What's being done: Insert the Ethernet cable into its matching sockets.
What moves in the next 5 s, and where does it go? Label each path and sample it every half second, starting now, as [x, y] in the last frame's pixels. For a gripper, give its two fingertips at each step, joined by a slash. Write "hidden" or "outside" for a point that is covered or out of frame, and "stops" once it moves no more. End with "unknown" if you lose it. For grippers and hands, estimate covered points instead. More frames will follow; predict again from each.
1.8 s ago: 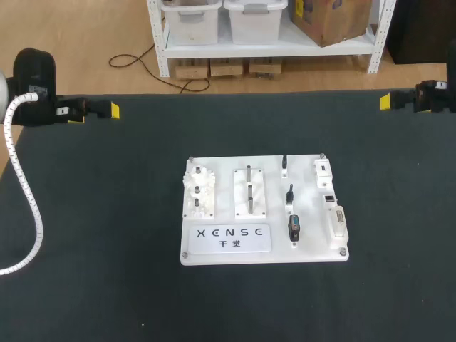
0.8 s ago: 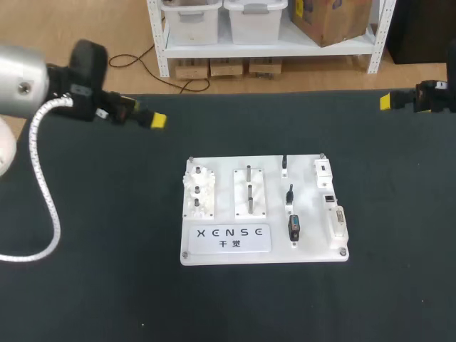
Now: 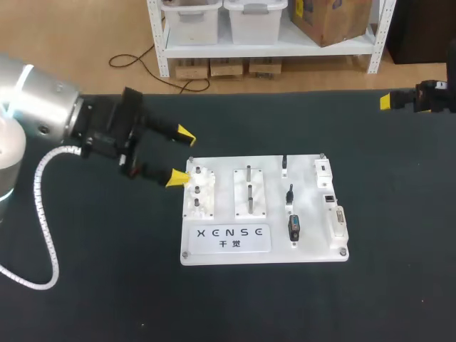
robot's left gripper: [192, 142]/[188, 177] [208, 151]/[202, 186] [216, 166]/[214, 202] [226, 170]/[226, 206] stops
robot's right gripper: [383, 106]/[415, 108] [383, 106]/[415, 108] [383, 106]/[415, 108] [383, 106]/[415, 108] [383, 106]/[414, 108] [326, 107]/[361, 108] [287, 135]/[330, 135] [278, 174]/[323, 171] [269, 193]/[312, 188] [269, 198]/[306, 193] [283, 198]/[296, 196]

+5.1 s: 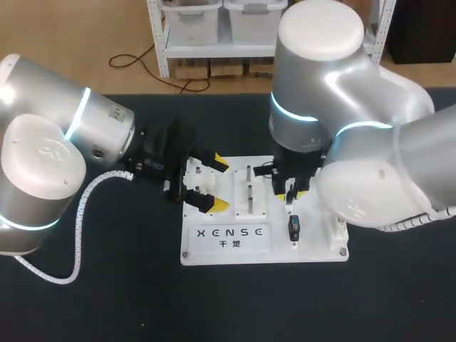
black Ethernet cable plug: [289, 195] [291, 191] [312, 182] [326, 179] [330, 183] [333, 187] [335, 187] [336, 187] [336, 188] [334, 189] [333, 192]
robot's right gripper: [284, 198]/[295, 196] [288, 194]/[294, 193] [306, 176]/[312, 175] [323, 186]/[329, 186] [327, 190]/[334, 189] [330, 189]/[337, 189] [329, 189]/[336, 189] [332, 191]/[338, 190] [330, 190]/[337, 190] [330, 191]/[337, 191] [329, 195]/[336, 195]

